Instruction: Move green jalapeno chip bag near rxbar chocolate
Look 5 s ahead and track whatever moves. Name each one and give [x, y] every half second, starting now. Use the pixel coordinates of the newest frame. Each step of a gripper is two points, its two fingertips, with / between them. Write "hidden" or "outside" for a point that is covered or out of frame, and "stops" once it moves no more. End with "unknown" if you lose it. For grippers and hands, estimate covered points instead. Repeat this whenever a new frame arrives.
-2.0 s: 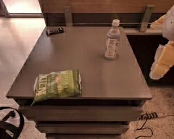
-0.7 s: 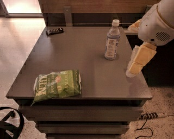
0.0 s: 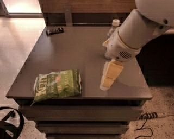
green jalapeno chip bag: [57, 85] [57, 85] [57, 85] [57, 85] [57, 85] [56, 86] [52, 88] [51, 88] [51, 87] [50, 86] [53, 77]
robot gripper with yellow fingers: [103, 89]/[103, 45] [84, 91]/[84, 49] [77, 92]/[78, 50] [73, 94]/[74, 53] [64, 100]/[67, 59] [61, 103]/[63, 68] [56, 99]/[58, 80] [56, 97]/[57, 83] [56, 95]/[57, 83] [56, 93]/[57, 82] [58, 85]/[59, 75]

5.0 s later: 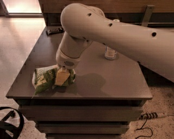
green jalapeno chip bag: [53, 77] [54, 62] [55, 50] [60, 45] [62, 42] [63, 41] [65, 38] [69, 33] [72, 29] [73, 28] [75, 27]
robot gripper with yellow fingers: [58, 85]/[59, 75] [58, 70]/[59, 61] [60, 58]/[60, 50] [64, 53]/[64, 45] [66, 49]/[66, 42] [67, 48]/[67, 41] [69, 45]/[69, 38] [72, 39]/[73, 32] [75, 35]/[76, 29] [76, 34]/[77, 28] [77, 33]/[77, 27]

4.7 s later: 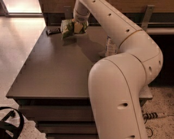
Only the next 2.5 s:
green jalapeno chip bag: [74, 28] [75, 27] [76, 26] [76, 28] [76, 30] [76, 32]
robot gripper with yellow fingers: [76, 33]/[77, 28] [77, 32]/[77, 27] [77, 31]/[78, 26] [77, 34]/[78, 26] [76, 36]/[78, 26] [76, 38]/[78, 26]

